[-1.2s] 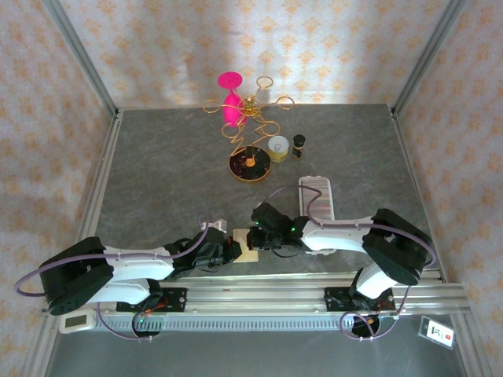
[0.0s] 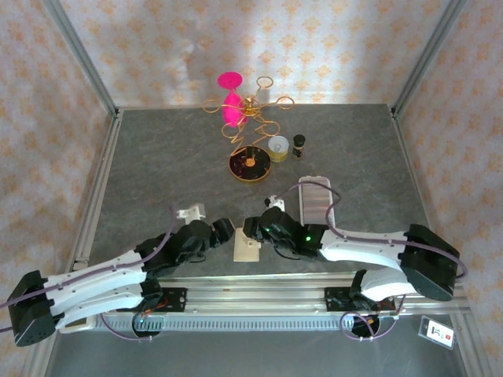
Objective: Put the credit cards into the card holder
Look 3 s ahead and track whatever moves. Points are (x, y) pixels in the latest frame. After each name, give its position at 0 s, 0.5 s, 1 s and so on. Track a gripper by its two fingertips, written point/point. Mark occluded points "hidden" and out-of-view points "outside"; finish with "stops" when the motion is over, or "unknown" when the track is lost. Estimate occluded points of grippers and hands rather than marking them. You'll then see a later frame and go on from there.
robot's left gripper: (214, 231)/(230, 224) (176, 191)/(205, 182) (134, 177)/(163, 162) (124, 198)/(151, 184) (129, 183)/(155, 171) (134, 181)/(161, 172) (136, 181)/(163, 172)
robot's right gripper: (247, 224)/(258, 225) (287, 179)/(304, 180) (340, 165)/(369, 173) (350, 188)/(378, 197) (341, 175)/(369, 182) (340, 173)/(367, 180) (343, 170)/(369, 178)

